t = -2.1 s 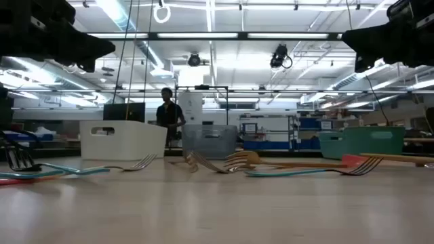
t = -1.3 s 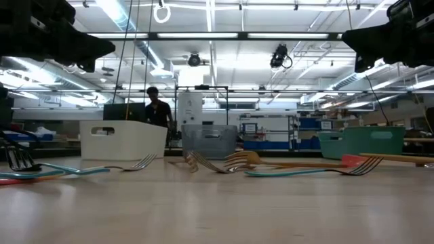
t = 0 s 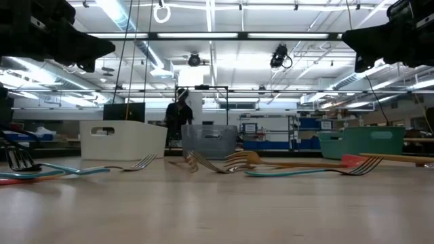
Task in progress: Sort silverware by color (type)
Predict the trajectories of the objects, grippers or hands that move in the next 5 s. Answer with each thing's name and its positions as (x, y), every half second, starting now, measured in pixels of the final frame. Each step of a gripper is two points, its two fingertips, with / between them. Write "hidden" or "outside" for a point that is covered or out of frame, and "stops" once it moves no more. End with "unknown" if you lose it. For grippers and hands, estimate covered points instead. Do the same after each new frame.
robot's left gripper: (115, 48)/(113, 46) (115, 48)/(113, 46) (115, 28)/(113, 23) (117, 18)/(116, 14) (111, 1)/outside (124, 8)/(123, 4) (138, 25)/(138, 20) (139, 33)/(139, 23) (148, 37)/(148, 27) stops
robot's right gripper: (344, 36)/(341, 39) (344, 36)/(341, 39) (344, 36)/(341, 39) (348, 13)/(345, 17) (334, 17)/(332, 21) (302, 40)/(302, 43) (292, 62)/(292, 64) (307, 80)/(306, 83) (390, 117)/(385, 120) outside outside

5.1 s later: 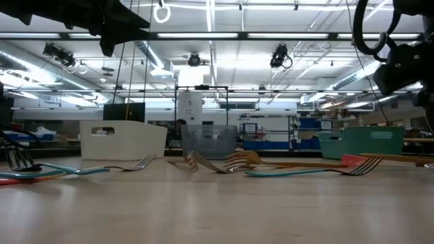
metal fork with wooden handle: (422, 161) (421, 161) (406, 149) (346, 115) (293, 89) (269, 74) (245, 60) (221, 51) (206, 73) (205, 103) (210, 125)
green-handled fork: (430, 165) (430, 165) (423, 155) (406, 147) (408, 157) (414, 161) stops
robot's left gripper: (150, 35)/(150, 26) (150, 36)/(150, 27) (150, 36)/(150, 27) (150, 36)/(150, 27) (150, 36)/(150, 27) (150, 34)/(150, 25) (151, 23)/(150, 16) (168, 19)/(168, 12) (164, 28)/(166, 22) stops
robot's right gripper: outside outside outside (329, 119)/(330, 120) (281, 89)/(282, 91) (243, 56)/(245, 58) (232, 53)/(233, 54) (225, 42)/(226, 44) (196, 66)/(198, 68) (207, 109)/(209, 110) (214, 122)/(215, 123)

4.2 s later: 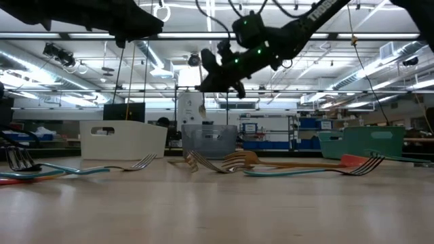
metal fork with wooden handle: (202, 89) (207, 111) (212, 133) (215, 146) stops
green-handled fork: (414, 161) (414, 161) (414, 161) (414, 161) (414, 161) (414, 161) (414, 161) (414, 161) (414, 161) (414, 161) (409, 148)
robot's right gripper: (198, 88)/(200, 90) (210, 116)/(212, 117) (214, 122)/(216, 124) (212, 121)/(217, 124) (212, 93)/(216, 97) (246, 106)/(247, 110) (297, 135)/(293, 137) (377, 137)/(363, 139) (431, 141)/(411, 141) outside/(421, 165) (423, 163)/(420, 163)

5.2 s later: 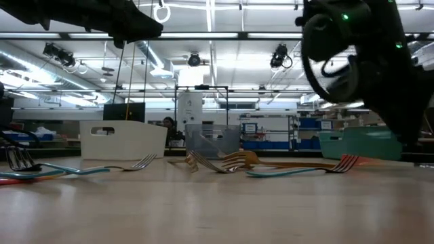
green-handled fork: (406, 140) (370, 120) (335, 100) (354, 112) hidden hidden hidden hidden hidden hidden hidden
green bin: (363, 144) (363, 144) (363, 144) (363, 144) (360, 143) (356, 142) (353, 142) (350, 143) (347, 144) stops
robot's right gripper: (413, 144)/(410, 144) (336, 103)/(336, 102) (334, 103)/(335, 103) (345, 117)/(346, 116) (354, 131)/(355, 130) (351, 139)/(356, 136) (328, 149)/(334, 147) (328, 141)/(334, 139) (281, 112)/(286, 113) (271, 102)/(276, 106) (291, 96)/(295, 100)

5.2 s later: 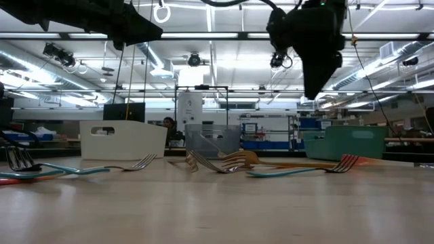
red-handled fork: (376, 162) (376, 162) (376, 162) (300, 99) (229, 33) (218, 16) (211, 6) (208, 11) (196, 22) (177, 35) (159, 47)
all-wood fork: (282, 163) (282, 163) (282, 163) (266, 163) (256, 163) stops
robot's left gripper: (161, 37)/(163, 32) (161, 37)/(163, 32) (161, 37)/(163, 32) (163, 33)/(164, 27) outside outside outside (227, 5)/(227, 5) (208, 28)/(208, 28) (194, 39)/(194, 39) (170, 55)/(170, 55)
robot's right gripper: (308, 97)/(312, 100) (372, 141)/(375, 140) (384, 171)/(387, 170) (333, 131)/(334, 131) (217, 10)/(217, 11) outside outside outside (229, 13)/(230, 24) (240, 32)/(241, 43) (250, 31)/(248, 45)

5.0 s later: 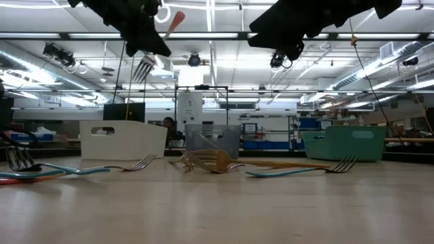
red-handled fork: (159, 47) (149, 71) (138, 94) hidden hidden hidden hidden hidden hidden hidden hidden
robot's left gripper: (170, 55)/(170, 55) (151, 80)/(151, 80) (141, 108)/(141, 108) (136, 124)/(136, 124) (130, 142)/(131, 142) (127, 147)/(129, 147) (132, 112)/(136, 110) (131, 85)/(132, 81) (109, 70)/(106, 65) (115, 59)/(110, 57) (129, 51)/(121, 49)
robot's right gripper: (250, 31)/(248, 45) (250, 35)/(249, 48) (233, 62)/(232, 74) (212, 72)/(211, 83) (210, 68)/(209, 75) (208, 67)/(207, 74) (208, 67)/(207, 74) (209, 71)/(207, 77) (208, 71)/(207, 75) (209, 79)/(208, 81) (221, 119)/(219, 119)

